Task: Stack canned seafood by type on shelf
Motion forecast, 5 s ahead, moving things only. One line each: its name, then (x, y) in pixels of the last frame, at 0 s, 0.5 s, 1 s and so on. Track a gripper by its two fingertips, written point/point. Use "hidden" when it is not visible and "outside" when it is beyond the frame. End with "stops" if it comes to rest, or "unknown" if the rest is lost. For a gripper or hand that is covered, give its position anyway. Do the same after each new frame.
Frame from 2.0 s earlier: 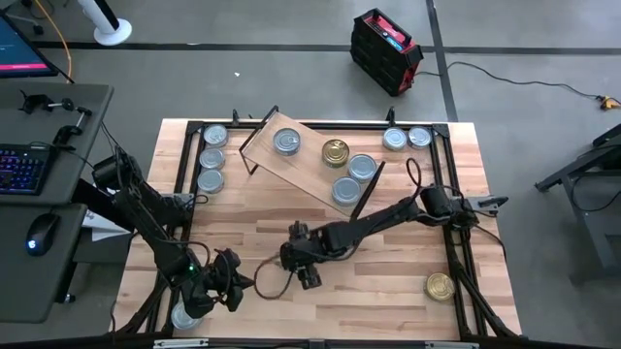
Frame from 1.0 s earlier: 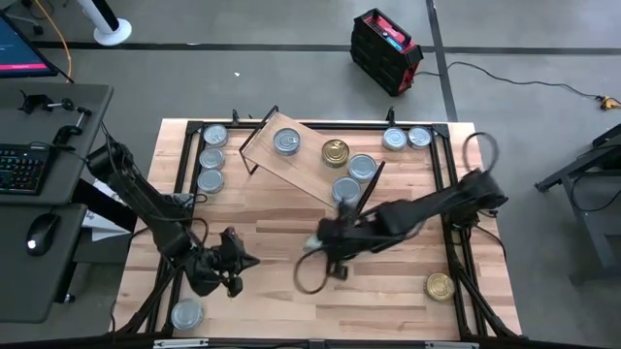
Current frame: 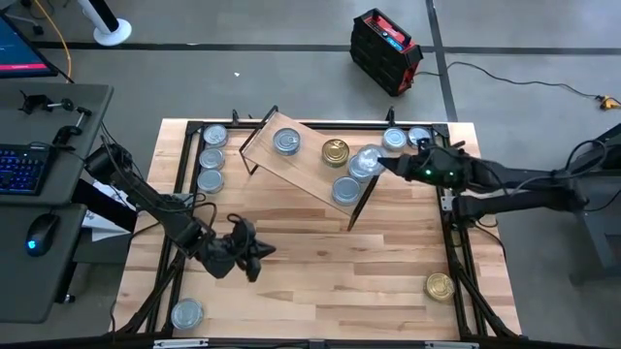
robot's left gripper: (275, 249)/(275, 249) (275, 255)/(275, 255) (274, 256)/(274, 256) (274, 256)/(274, 256) (274, 256)/(274, 256) (274, 256)/(274, 256) (274, 256)/(274, 256) (273, 260)/(273, 260) (260, 268)/(260, 268) (215, 302)/(215, 302) (186, 315)/(186, 315)
robot's right gripper: (378, 159)/(381, 160) (370, 158)/(375, 160) (370, 159)/(375, 162) (369, 160)/(374, 162) (370, 159)/(375, 160) (369, 160)/(375, 161) (367, 159)/(376, 158) (378, 146)/(390, 143) (381, 174)/(393, 170) (367, 231)/(369, 229) (351, 257)/(351, 257)

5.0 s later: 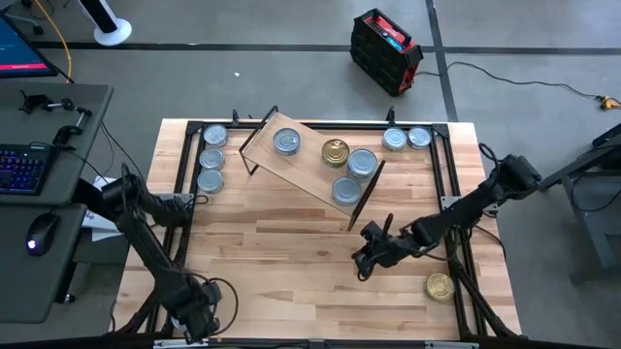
silver can: (186, 314) hidden hidden hidden (299, 265) stops
robot's left gripper: (186, 315)/(186, 315) (206, 308)/(206, 308) (300, 272)/(300, 272) (290, 273)/(290, 273) (288, 265)/(288, 265) (286, 261)/(286, 261) (281, 268)/(281, 268) (280, 266)/(280, 266) (286, 269)/(286, 269) (293, 274)/(293, 274) (297, 279)/(297, 279)
robot's right gripper: (351, 257)/(351, 257) (349, 261)/(349, 261) (351, 274)/(351, 274) (340, 281)/(340, 281) (321, 278)/(321, 278) (317, 263)/(317, 263) (308, 264)/(308, 264) (303, 265)/(303, 265) (291, 265)/(291, 265) (289, 264)/(289, 264) (295, 261)/(295, 261)

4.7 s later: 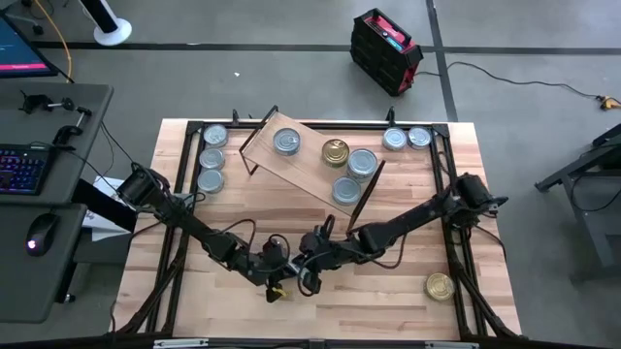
silver can: (296, 266) (297, 265) (299, 264) (300, 264) (299, 264) (314, 260) (349, 240) (361, 215) (353, 199) (348, 186) (348, 186)
robot's left gripper: (295, 276)/(295, 276) (293, 279)/(293, 279) (276, 250)/(276, 250) stops
robot's right gripper: (293, 262)/(293, 262) (298, 270)/(298, 270) (295, 270)/(295, 267) (295, 277)/(304, 257) (297, 279)/(308, 261) (306, 266)/(309, 259) (375, 257)/(380, 250) (361, 200)/(363, 200) (355, 186)/(358, 189) (349, 188)/(354, 191) (349, 188)/(354, 191)

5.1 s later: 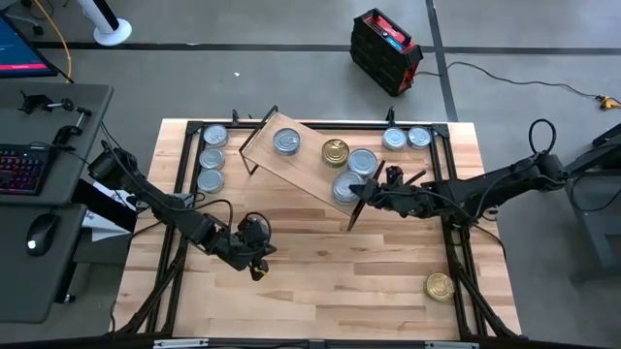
robot's left gripper: (276, 250)/(276, 250) (276, 250)/(276, 250) (276, 250)/(276, 250) (276, 250)/(276, 250) (275, 250)/(275, 250) (276, 257)/(276, 257) (282, 252)/(282, 252) (281, 257)/(281, 257) (273, 242)/(273, 242) (280, 211)/(280, 211) (280, 209)/(280, 209)
robot's right gripper: (349, 186)/(355, 190) (344, 186)/(352, 190) (346, 186)/(355, 191) (342, 188)/(358, 190) (347, 189)/(363, 190) (366, 211)/(381, 205) (412, 277)/(428, 270) (418, 205)/(419, 206) (406, 164)/(406, 164) (394, 137)/(394, 137) (391, 147)/(391, 147)

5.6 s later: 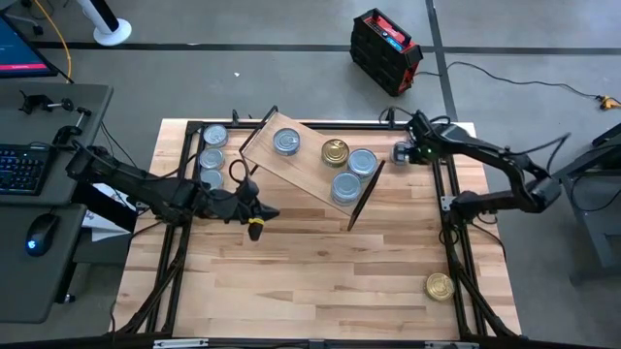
small silver can: (401, 153) (401, 154) (410, 161) (423, 172) hidden hidden (425, 174) (423, 181) (418, 192) (409, 205) (403, 219)
robot's left gripper: (280, 214)/(280, 214) (280, 215)/(280, 215) (280, 214)/(280, 214) (279, 218)/(279, 218) (277, 221)/(277, 221) (277, 221)/(277, 221) (277, 221)/(277, 221) (277, 221)/(277, 221) (277, 221)/(277, 221) (272, 235)/(272, 235) (267, 248)/(267, 248)
robot's right gripper: (412, 161)/(412, 161) (404, 152)/(404, 152) (412, 164)/(412, 164) (422, 179)/(422, 179) (418, 196)/(418, 196) (419, 162)/(419, 162) (431, 155)/(431, 155) (428, 163)/(428, 163) (424, 177)/(424, 177) (412, 191)/(412, 191) (408, 207)/(408, 207)

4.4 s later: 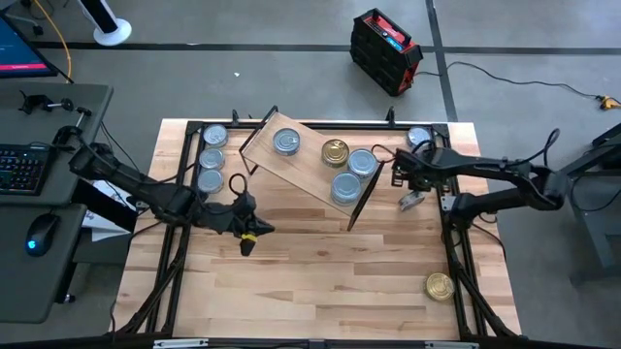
silver can: (362, 163) (357, 169) (351, 179) (350, 181) (352, 198) (353, 199) (354, 200) (354, 201) (355, 200) (359, 191) (367, 173)
silver can: (346, 186) (340, 192) (332, 200) (330, 202) (328, 216) (328, 218) (329, 219) (329, 219) (330, 218) (336, 210) (347, 194)
small silver can: (411, 201) (403, 216) (406, 224) (410, 228) (415, 241) (410, 246) (404, 250) (401, 254) (401, 255) (402, 252) (407, 251)
wooden shelf with black frame: (310, 166) (306, 168) (302, 173) (302, 174) (306, 184) (307, 185) (308, 186) (309, 186) (309, 185) (313, 179) (320, 167)
silver pull-tab can: (286, 142) (284, 142) (282, 146) (282, 146) (290, 152) (291, 153) (292, 153) (293, 153) (293, 153) (295, 148) (298, 140)
gold can: (335, 152) (332, 156) (328, 163) (328, 165) (332, 177) (334, 178) (334, 180) (335, 180) (335, 179) (338, 172) (344, 158)
silver can: (362, 168) (357, 173) (351, 183) (350, 185) (352, 201) (353, 203) (354, 204) (354, 205) (355, 204) (359, 195) (367, 177)
silver can: (346, 191) (340, 196) (332, 205) (330, 207) (328, 220) (328, 222) (329, 222) (329, 223) (330, 222) (336, 214) (347, 198)
robot's left gripper: (274, 230)/(274, 230) (267, 248)/(267, 248) (269, 242)/(269, 242) (270, 241)/(270, 241) (270, 240)/(270, 240) (272, 235)/(272, 235) (272, 235)/(272, 235) (298, 257)/(298, 257) (322, 254)/(322, 254) (330, 239)/(330, 239) (333, 211)/(333, 211)
robot's right gripper: (414, 186)/(414, 186) (409, 204)/(409, 204) (415, 209)/(415, 209) (413, 213)/(413, 213) (416, 229)/(416, 229) (407, 218)/(407, 218) (403, 231)/(403, 231) (399, 246)/(399, 246) (396, 245)/(396, 245) (395, 245)/(395, 245) (399, 235)/(399, 235)

